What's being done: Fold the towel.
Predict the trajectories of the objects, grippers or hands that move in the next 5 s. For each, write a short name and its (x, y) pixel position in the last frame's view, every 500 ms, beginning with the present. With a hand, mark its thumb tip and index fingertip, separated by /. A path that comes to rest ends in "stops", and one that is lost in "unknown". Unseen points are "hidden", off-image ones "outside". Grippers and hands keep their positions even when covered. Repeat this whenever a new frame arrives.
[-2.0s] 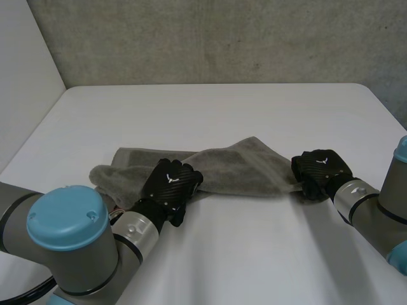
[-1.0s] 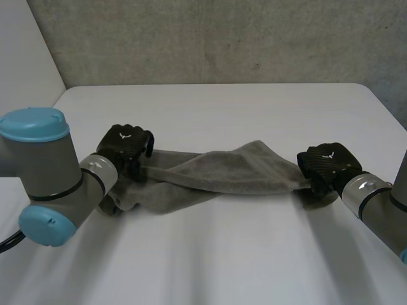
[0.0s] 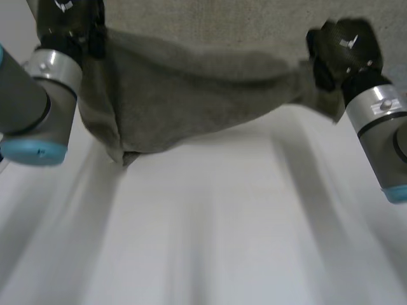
grey towel: (191, 92) (204, 139) (216, 186) (223, 215) (223, 214) (223, 214) (223, 213) (227, 169) (232, 114) (186, 133) (200, 160)
left hand: (99, 54)/(102, 33) (104, 123)/(115, 93) (110, 192)/(128, 153) (105, 229)/(129, 186) (96, 222)/(121, 182) (99, 219)/(125, 182) (101, 213)/(127, 177) (95, 151)/(112, 125) (86, 74)/(93, 60) (91, 141)/(95, 125) (87, 194)/(102, 156)
right hand: (324, 86)/(312, 56) (308, 130)/(288, 94) (292, 174)/(264, 132) (271, 201)/(241, 164) (254, 204)/(232, 180) (261, 200)/(243, 181) (273, 192)/(257, 178) (290, 134)/(276, 116) (309, 64)/(298, 39) (284, 138)/(266, 118) (291, 214)/(269, 192)

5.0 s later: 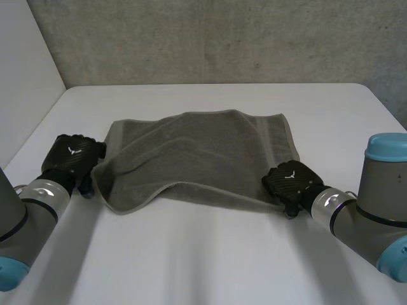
grey towel: (200, 160) (202, 161) (203, 162) (203, 162) (203, 162) (203, 162) (199, 159) (197, 154) (207, 164) (207, 169) (210, 165)
left hand: (87, 194)/(102, 156) (90, 199)/(111, 160) (93, 205)/(120, 163) (89, 211)/(120, 172) (82, 205)/(109, 173) (82, 195)/(104, 167) (78, 180)/(93, 161) (63, 158)/(76, 140) (61, 169)/(74, 147) (92, 155)/(102, 131) (107, 155)/(114, 115)
right hand: (291, 214)/(269, 192) (298, 214)/(279, 188) (306, 215)/(290, 184) (310, 216)/(295, 184) (310, 220)/(291, 186) (309, 216)/(291, 185) (311, 192)/(298, 174) (339, 153)/(324, 134) (370, 174)/(348, 157) (339, 166)/(323, 148) (326, 154)/(315, 114)

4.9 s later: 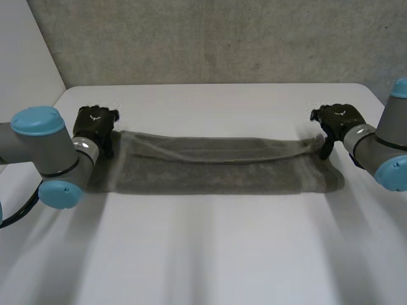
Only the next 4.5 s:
grey towel: (210, 165) (210, 165) (226, 167) (242, 169) (251, 170) (236, 174) (225, 169) (215, 168) (211, 173) (212, 173)
left hand: (109, 155)/(117, 119) (96, 157)/(100, 102) (103, 169)/(110, 112) (109, 176)/(117, 117) (114, 163)/(122, 99) (142, 156)/(154, 90) (136, 154)/(143, 86) (129, 152)/(132, 85) (163, 170)/(172, 106) (190, 189)/(203, 129)
right hand: (324, 156)/(313, 119) (335, 147)/(324, 97) (355, 164)/(343, 132) (353, 166)/(340, 145) (275, 124)/(255, 90) (248, 163)/(221, 113) (219, 180)/(203, 143) (194, 197)/(178, 166) (231, 189)/(206, 143) (254, 177)/(237, 125)

